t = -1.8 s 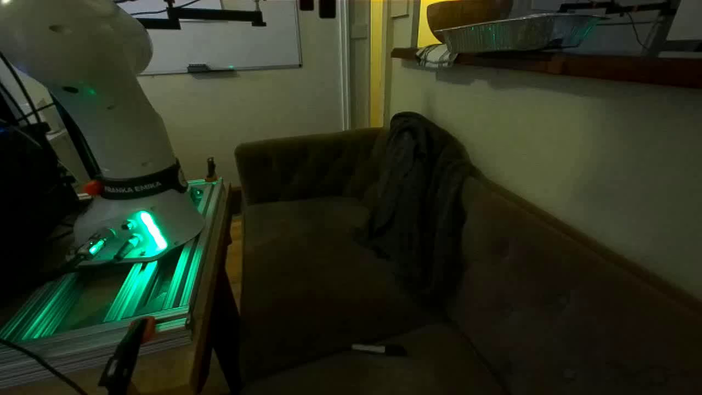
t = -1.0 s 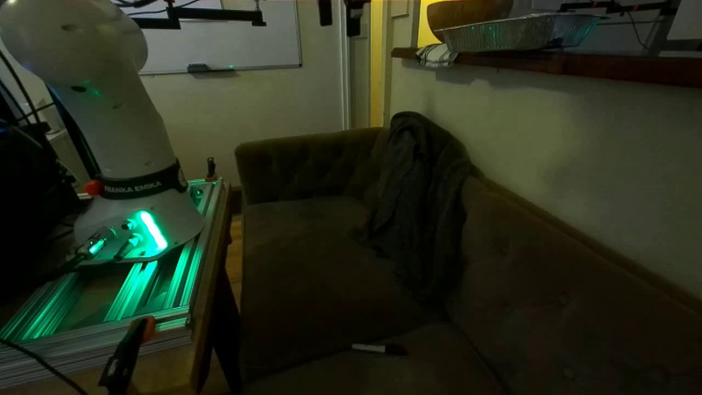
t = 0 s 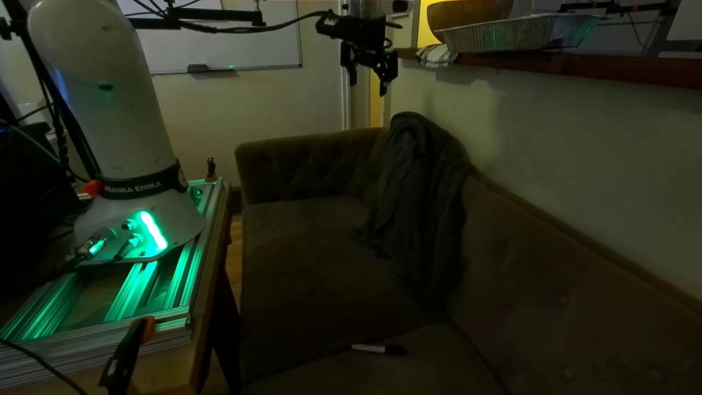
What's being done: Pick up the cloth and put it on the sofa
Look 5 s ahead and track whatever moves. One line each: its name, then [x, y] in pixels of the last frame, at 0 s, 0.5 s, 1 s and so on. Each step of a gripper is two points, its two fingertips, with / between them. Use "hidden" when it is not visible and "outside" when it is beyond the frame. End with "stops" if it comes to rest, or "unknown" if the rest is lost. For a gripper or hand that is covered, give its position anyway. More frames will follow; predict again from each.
gripper: [383, 94]/[356, 85] [384, 99]/[357, 91] [404, 120]/[380, 115] [420, 131]/[396, 128] [422, 127]/[399, 126] [422, 131]/[398, 130] [427, 140]/[403, 142] [425, 145]/[409, 147] [419, 151]/[417, 151] [414, 138]/[413, 138] [403, 130]/[402, 130]

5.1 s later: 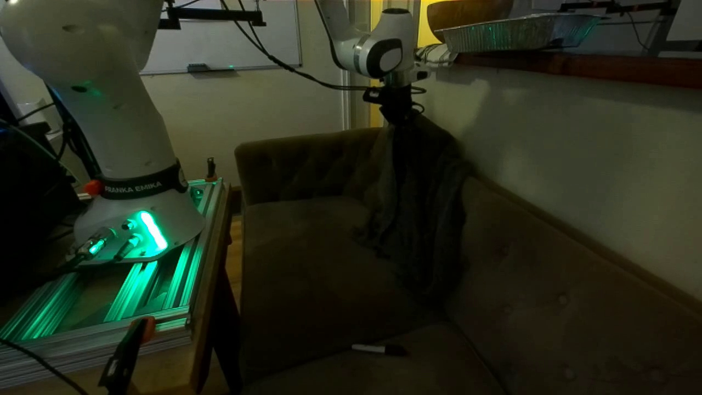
dark grey cloth: [418, 205] [418, 210] [419, 215] [418, 226] [415, 239] [413, 253] [448, 281] [502, 317] [487, 320] [454, 316] [434, 314]
gripper: [400, 134]/[399, 133] [406, 147]/[405, 147] [402, 163]/[401, 162] [420, 170]/[419, 170] [494, 236]/[493, 235] [508, 265]/[507, 264] [628, 319]/[626, 316] outside outside outside outside/[668, 212]

